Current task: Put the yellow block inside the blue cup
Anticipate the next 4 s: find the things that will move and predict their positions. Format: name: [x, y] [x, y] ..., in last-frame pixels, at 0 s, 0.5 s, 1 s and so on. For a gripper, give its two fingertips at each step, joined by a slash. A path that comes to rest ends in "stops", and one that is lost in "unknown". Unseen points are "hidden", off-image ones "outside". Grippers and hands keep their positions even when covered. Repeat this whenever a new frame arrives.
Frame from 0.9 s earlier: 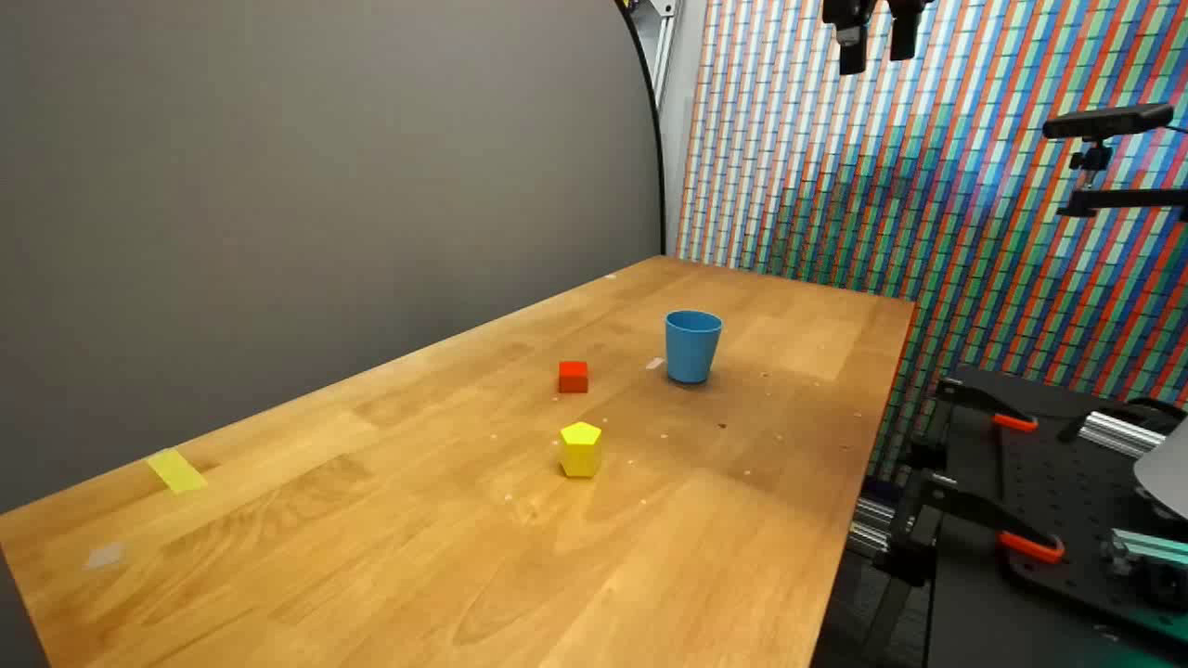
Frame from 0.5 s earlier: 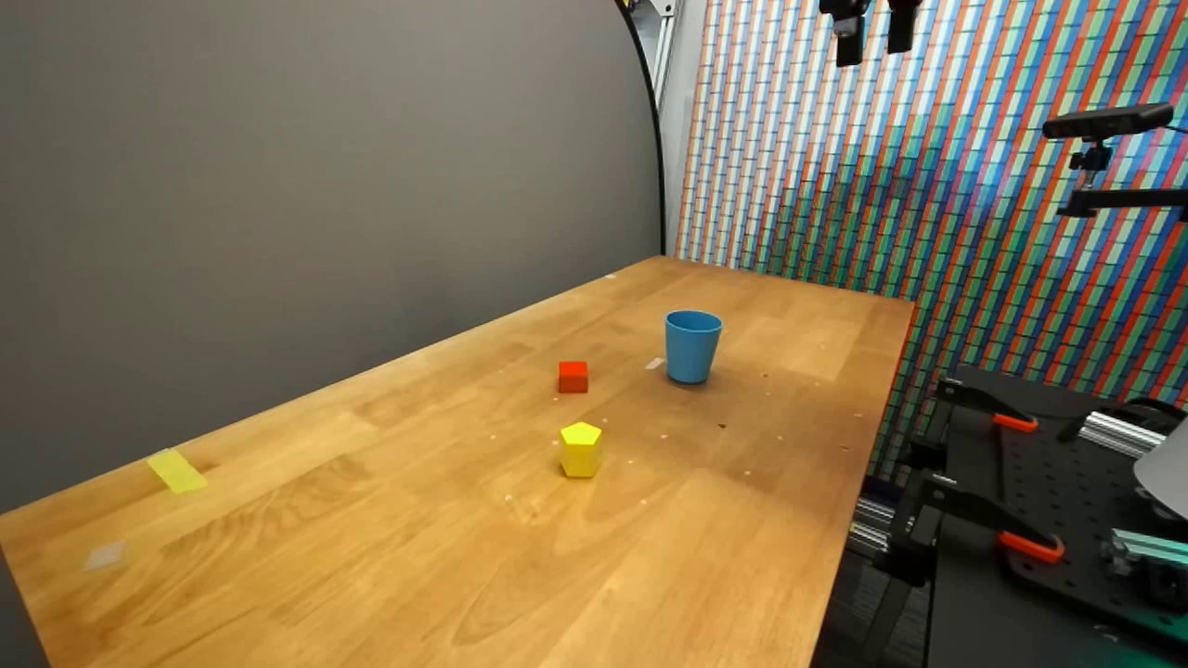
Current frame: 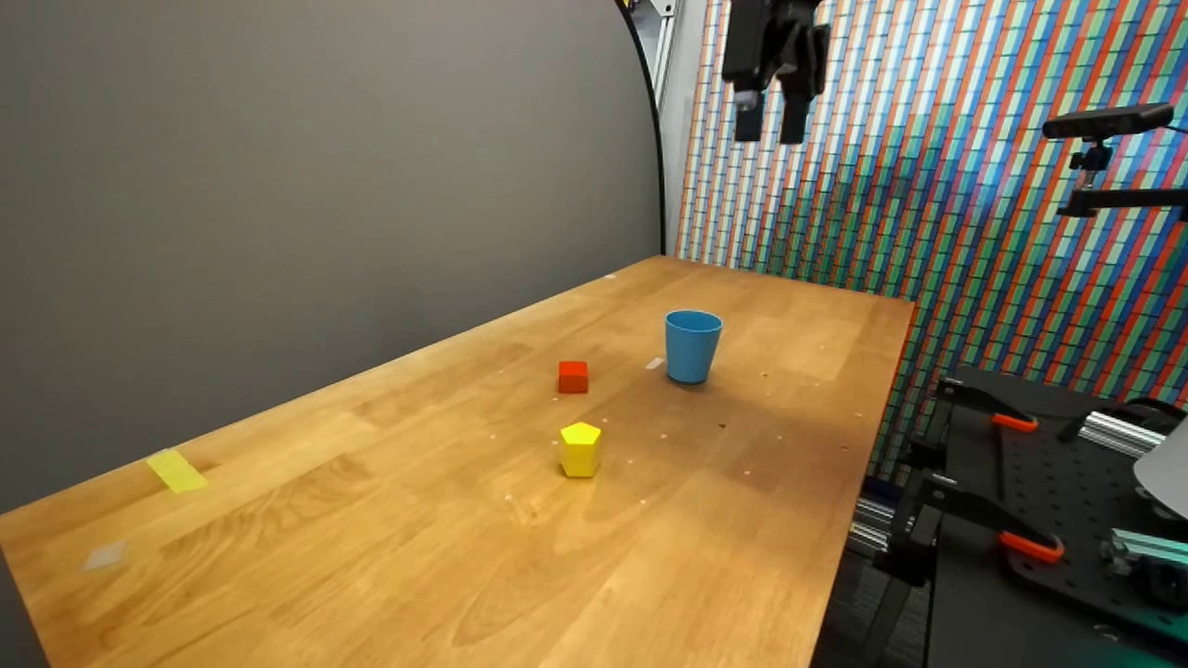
yellow pentagonal block: [581, 449] [581, 449] [581, 449] [576, 435] [560, 395] [581, 318] [620, 247] hidden hidden
gripper: [789, 145]/[749, 144] [698, 336]/[672, 356] [629, 430]/[612, 474] [588, 460]/[585, 503] [565, 453]/[562, 482] [566, 313]/[551, 330] [665, 252]/[646, 260] [708, 273]/[684, 277] [718, 290]/[682, 293]

